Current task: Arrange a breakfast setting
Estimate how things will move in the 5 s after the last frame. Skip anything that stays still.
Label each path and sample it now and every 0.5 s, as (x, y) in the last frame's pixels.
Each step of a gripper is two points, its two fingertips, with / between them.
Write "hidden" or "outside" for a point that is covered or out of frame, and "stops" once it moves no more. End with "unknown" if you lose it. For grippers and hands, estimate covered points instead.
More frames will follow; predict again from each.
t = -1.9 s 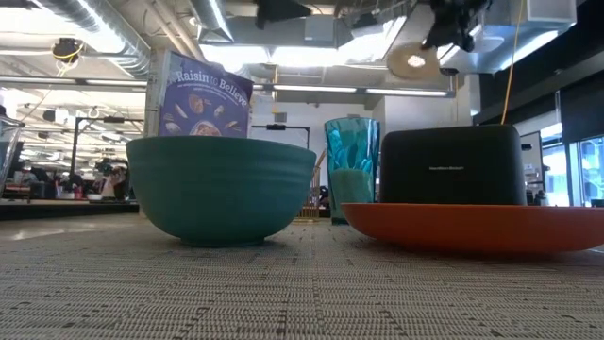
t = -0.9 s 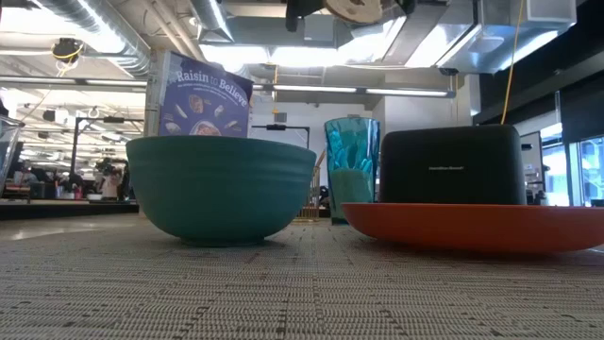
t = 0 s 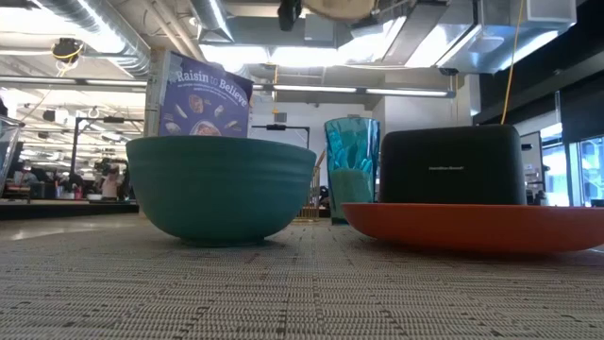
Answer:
bagel half: (339, 0) (381, 64) (416, 140) (414, 181) hidden hidden hidden hidden hidden hidden hidden
robot's left gripper: outside (382, 26)/(384, 22) (422, 134)/(426, 130) (414, 173)/(420, 169) (387, 176)/(408, 162) (300, 58)/(315, 39) (136, 35)/(149, 12) outside outside outside outside
robot's right gripper: outside outside outside outside outside outside outside outside outside/(355, 10) stops

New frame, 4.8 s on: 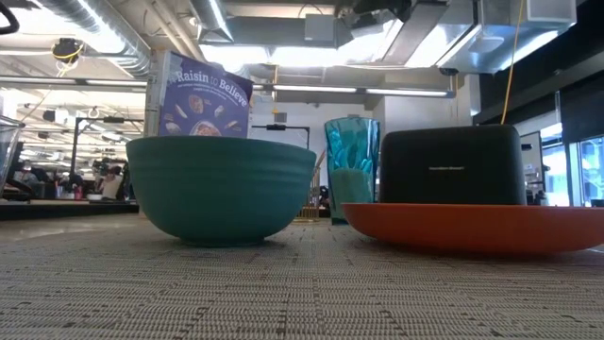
robot's left gripper: outside outside outside outside (53, 10)/outside outside outside outside outside outside outside
robot's right gripper: outside/(355, 12) outside/(352, 8) outside/(350, 6) outside/(346, 0) outside outside outside outside outside outside outside

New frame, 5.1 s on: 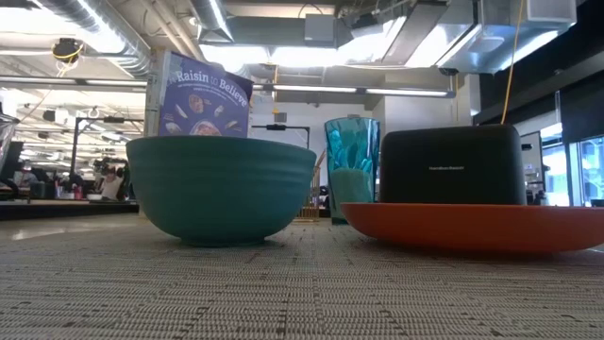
red apple: hidden hidden (425, 80) (479, 140) (511, 176) (524, 184) stops
robot's left gripper: outside outside outside outside outside outside (290, 38)/(311, 12) (314, 102)/(337, 84) (331, 134)/(350, 123) (326, 140)/(335, 136) (331, 138)/(331, 137)
robot's right gripper: outside outside (393, 49)/(393, 49) (442, 104)/(442, 104) (466, 139)/(465, 140) (472, 118)/(461, 136) (455, 55)/(451, 85) (444, 31)/(448, 59) (436, 43)/(442, 58) (436, 50)/(442, 64) (435, 54)/(441, 68)

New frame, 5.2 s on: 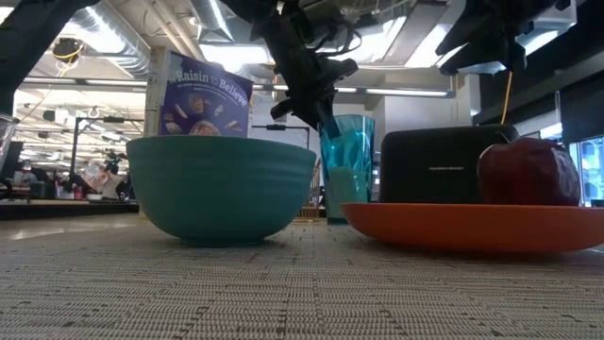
red apple: (528, 182) (528, 182) (528, 182) (531, 182) (544, 182) (555, 181) stops
blue drinking glass: (347, 168) (333, 138) (277, 129) (244, 148) (236, 157) stops
wooden spoon: (311, 177) (311, 177) (311, 177) (311, 177) (311, 177) (311, 177) (311, 177) hidden hidden (298, 107) (302, 66)
green bowl: (221, 187) (221, 187) (221, 187) (222, 187) (230, 187) (235, 187) stops
orange plate: (483, 226) (483, 226) (483, 226) (485, 226) (495, 227) (502, 228) stops
woven placemat: (302, 281) (302, 281) (302, 281) (303, 281) (310, 281) stops
robot's left gripper: (330, 138)/(331, 137) (322, 106)/(322, 106) (280, 93)/(280, 93) (233, 106)/(233, 106) (230, 125)/(232, 124) (229, 112)/(238, 104) (227, 74)/(237, 65) (225, 74)/(235, 65) (226, 74)/(235, 65) (233, 71)/(241, 62) (244, 68)/(253, 57)
robot's right gripper: (435, 55)/(441, 69) (435, 56)/(441, 69) (437, 59)/(443, 72) (422, 48)/(429, 60) (355, 63)/(363, 75) (329, 104)/(345, 115) (319, 139)/(334, 149) (322, 146)/(326, 148) (320, 143)/(321, 143) (320, 95)/(320, 95) (325, 32)/(325, 33)

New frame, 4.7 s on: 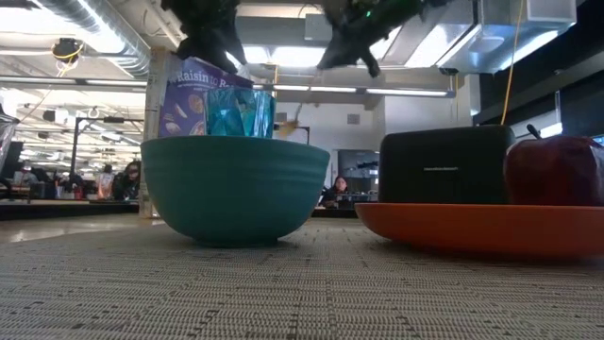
wooden spoon: (298, 107) (304, 41) (291, 9) (288, 14) (269, 33) (303, 30) (330, 27) (337, 21) (348, 37) (353, 54) (418, 81)
robot's left gripper: (237, 72)/(245, 63) (262, 48)/(269, 32) (266, 41)/(272, 25) (267, 33)/(267, 32) (238, 56)/(238, 56) (273, 38)/(273, 38) (305, 46)/(305, 45) (305, 39)/(305, 38) (305, 39)/(306, 36) (299, 39)/(305, 26) (252, 0)/outside
robot's right gripper: (318, 68)/(319, 68) (327, 10)/(328, 11) outside outside outside outside/(334, 12) (331, 15)/(333, 28) (313, 32)/(314, 44) (311, 44)/(311, 45) (315, 60)/(315, 60) (362, 71)/(362, 71)

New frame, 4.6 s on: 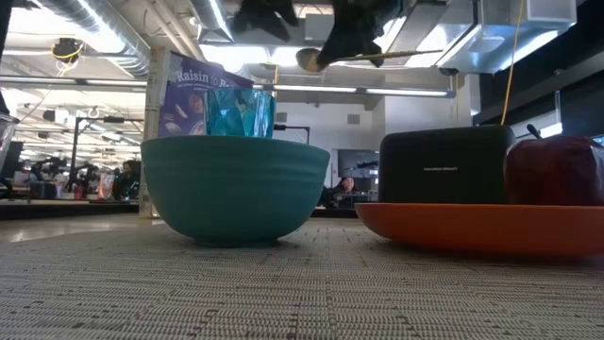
red apple: (559, 181) (559, 181) (559, 181) (559, 181) (559, 181) (541, 183) (523, 184) (510, 184) (502, 184) (506, 183) (509, 183)
blue drinking glass: (240, 158) (240, 158) (240, 158) (240, 158) (240, 158) (230, 157) (220, 157) (211, 156) stops
wooden spoon: (354, 58) (434, 87) (514, 117) (557, 184) hidden hidden hidden hidden hidden (571, 237) (573, 238)
green bowl: (235, 187) (235, 187) (235, 187) (235, 187) (235, 187) (226, 187) (217, 187) (207, 187) (198, 186) stops
orange plate: (502, 228) (502, 228) (502, 228) (502, 228) (502, 228) (489, 226) (476, 225) (464, 225) (455, 225) (458, 225) (461, 225)
woven placemat: (314, 281) (314, 281) (314, 281) (314, 281) (314, 281) (308, 281) (301, 281) (294, 281) (288, 281) stops
robot's left gripper: (287, 39)/(294, 26) outside (262, 11)/(270, 4) (268, 17)/(276, 9) (269, 20)/(277, 12) (267, 23)/(274, 16) (261, 27)/(268, 20) (260, 28)/(268, 21) (260, 28)/(268, 21) (260, 28)/(267, 22) (269, 22)/(276, 15)
robot's right gripper: (319, 63)/(320, 63) (381, 82)/(381, 82) (463, 129)/(463, 129) (533, 190)/(533, 190) (556, 233)/(556, 233) (514, 225)/(514, 225) (521, 230)/(521, 230) (504, 214)/(504, 214) (489, 227)/(489, 227) (490, 222)/(507, 228) (467, 123)/(481, 129)

